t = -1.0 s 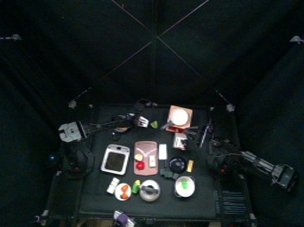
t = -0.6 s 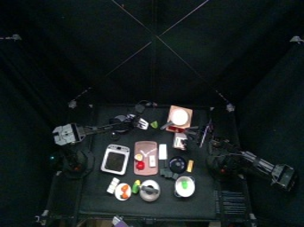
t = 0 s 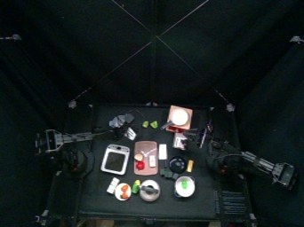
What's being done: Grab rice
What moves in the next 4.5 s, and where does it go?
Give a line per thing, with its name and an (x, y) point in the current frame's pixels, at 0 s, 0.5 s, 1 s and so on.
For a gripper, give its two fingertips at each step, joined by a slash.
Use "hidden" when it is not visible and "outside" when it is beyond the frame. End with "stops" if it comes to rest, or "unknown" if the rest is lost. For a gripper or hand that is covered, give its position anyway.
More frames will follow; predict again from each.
left gripper: (134, 132)/(135, 130) (128, 137)/(129, 136) (120, 142)/(120, 140) (121, 148)/(120, 146) stops
right gripper: (181, 134)/(182, 132) (176, 138)/(177, 136) (169, 141)/(169, 139) (160, 151)/(160, 149) (160, 153)/(160, 151) (157, 154)/(157, 152) (155, 157)/(154, 154) (153, 161)/(152, 155) (152, 165)/(150, 156) (152, 167)/(149, 156)

